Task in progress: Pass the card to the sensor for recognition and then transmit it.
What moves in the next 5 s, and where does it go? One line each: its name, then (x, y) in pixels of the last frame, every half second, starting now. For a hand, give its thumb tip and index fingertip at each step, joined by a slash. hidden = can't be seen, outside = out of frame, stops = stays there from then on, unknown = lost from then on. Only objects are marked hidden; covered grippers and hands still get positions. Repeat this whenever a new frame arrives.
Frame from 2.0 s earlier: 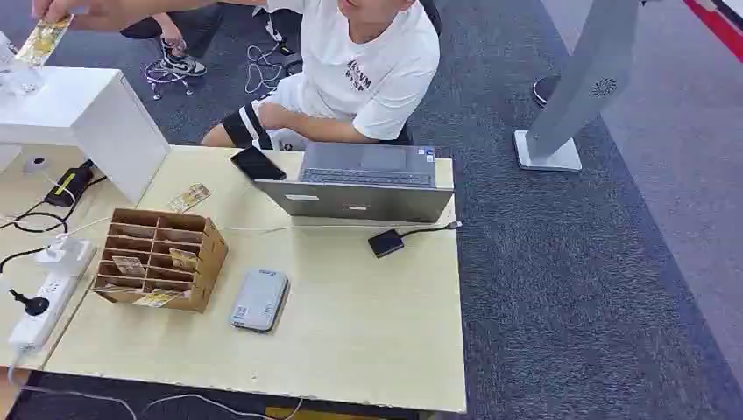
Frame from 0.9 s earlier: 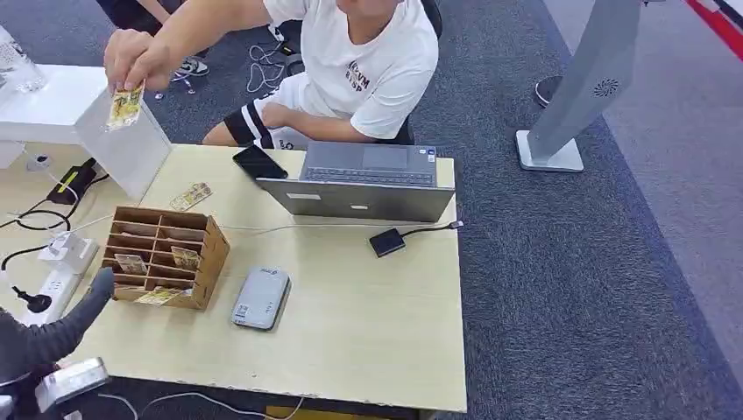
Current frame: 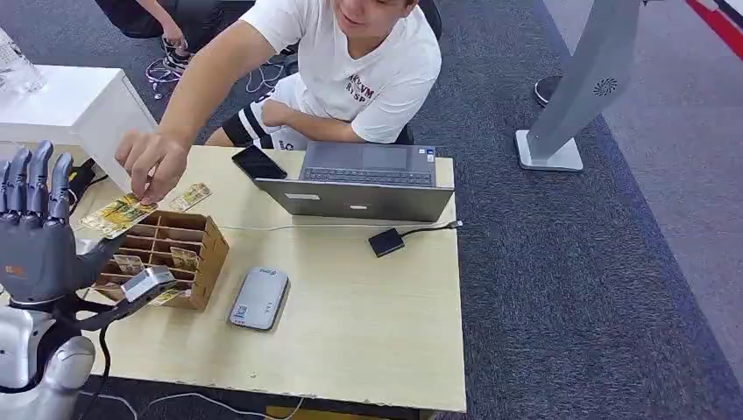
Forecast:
yellow printed card: (120, 215) (128, 205) (139, 193) (149, 198) (175, 224) (207, 260) (224, 277) (228, 286) (230, 289) (233, 288) (239, 284)
robot hand: (122, 234)/(67, 155) (138, 217)/(117, 164) (125, 202)/(130, 190) (136, 206)/(142, 196) (166, 229)/(170, 220) (205, 263)/(207, 252) (221, 279)/(222, 268) (226, 288)/(231, 278) (228, 291)/(233, 281) (232, 292)/(237, 281) (239, 288)/(243, 277)
human hand on the left: (153, 198)/(142, 201) (158, 191)/(145, 191) (172, 187)/(161, 188) (249, 144)/(240, 137) (294, 104)/(301, 112) (296, 102)/(303, 110) (297, 105)/(305, 113) stops

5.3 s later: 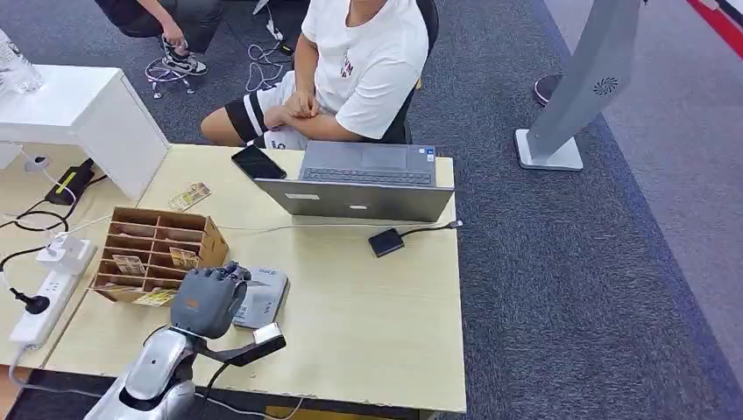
yellow printed card: (243, 282) (200, 181) (166, 98) (171, 98) (186, 149) (181, 184) stops
robot hand: (243, 285)/(247, 275) (195, 185)/(197, 174) (157, 103)/(156, 91) (166, 105)/(153, 75) (195, 182)/(165, 111) (188, 288)/(175, 222) (156, 333)/(151, 263) (130, 331)/(125, 262) (129, 320)/(120, 253) (137, 311)/(124, 245) (156, 312)/(143, 246)
human hand on the left: (301, 107)/(309, 115) (254, 103)/(244, 96) (212, 98)/(189, 81) (192, 97)/(183, 92) (199, 130)/(189, 133) (221, 141)/(213, 144) (254, 136)/(245, 142) stops

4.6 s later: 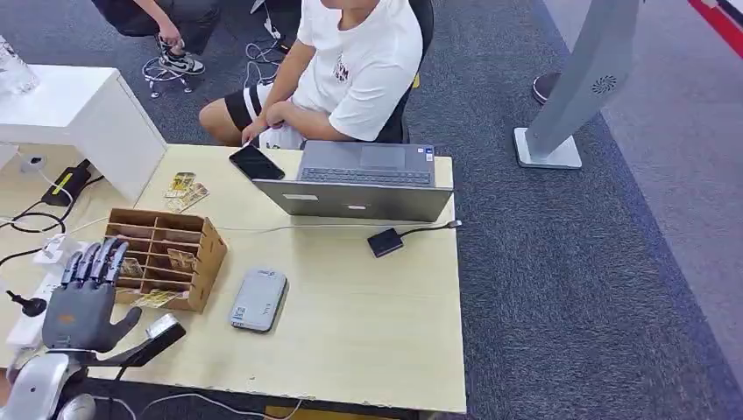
yellow printed card: (157, 298) (157, 298) (157, 298) (157, 298) (157, 296) (157, 293) (149, 278) (149, 242) (122, 137) (136, 101) (154, 213)
robot hand: (138, 310)/(125, 244) (160, 312)/(147, 247) (165, 313)/(154, 248) (158, 313)/(143, 249) (153, 307)/(144, 265) (148, 299)/(148, 284) (141, 283)/(141, 273) (135, 250)/(137, 240) (108, 142)/(111, 132) (117, 124)/(100, 84) (118, 192)/(36, 125)
human hand on the left: (254, 136)/(245, 143) (254, 136)/(245, 143) (254, 136)/(245, 143) (254, 136)/(245, 143) (254, 136)/(245, 143) (254, 136)/(245, 143) (238, 138)/(228, 140) (217, 107)/(204, 107) (147, 115)/(142, 103) (155, 99)/(146, 91) (160, 199)/(151, 204)
human hand on the right: (273, 107)/(271, 123) (273, 107)/(271, 123) (273, 107)/(271, 123) (273, 107)/(271, 123) (273, 107)/(271, 123) (273, 107)/(271, 123) (272, 107)/(271, 123) (274, 107)/(273, 123) (271, 107)/(270, 123) (263, 110)/(261, 126) (257, 115)/(255, 131)

